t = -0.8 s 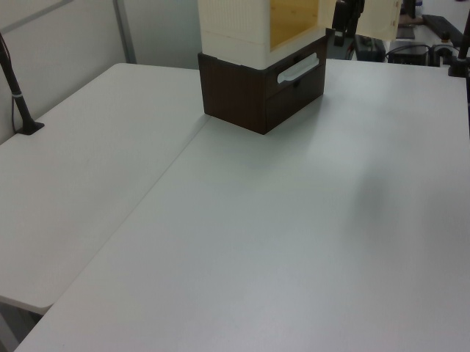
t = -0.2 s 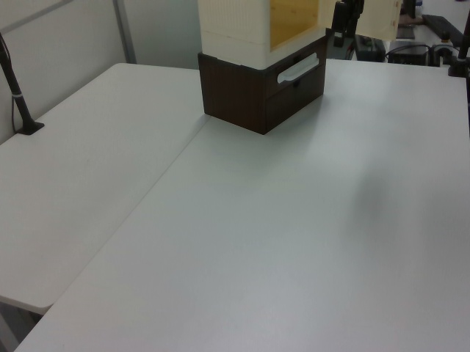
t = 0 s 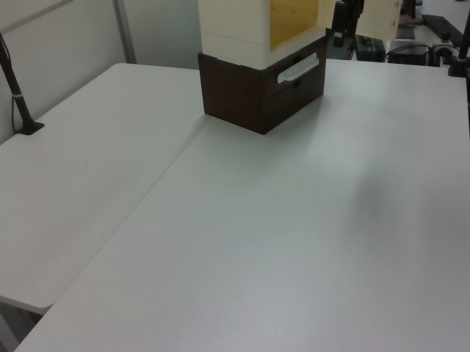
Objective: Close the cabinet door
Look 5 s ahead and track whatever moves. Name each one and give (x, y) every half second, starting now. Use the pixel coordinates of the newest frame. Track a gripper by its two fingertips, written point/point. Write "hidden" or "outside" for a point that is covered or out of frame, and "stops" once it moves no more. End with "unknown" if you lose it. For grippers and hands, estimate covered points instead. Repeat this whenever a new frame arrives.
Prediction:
cream cabinet door: (363, 12) (363, 12) (363, 12) (363, 12) (363, 12) (362, 12) (358, 13) (344, 15) (316, 18) (303, 17) (297, 16)
gripper: (350, 35)/(338, 47) (356, 30)/(345, 41) (384, 7)/(383, 17) outside outside outside (382, 5)/(382, 5) (350, 11)/(349, 11) (318, 14)/(317, 14) (299, 10)/(298, 10) (296, 10)/(296, 10)

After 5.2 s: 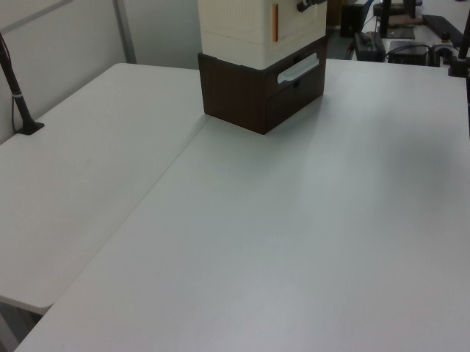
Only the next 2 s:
gripper: (297, 10)/(296, 10) (329, 24)/(327, 25) (379, 18)/(378, 19) (379, 16)/(374, 23) (364, 21)/(357, 29)

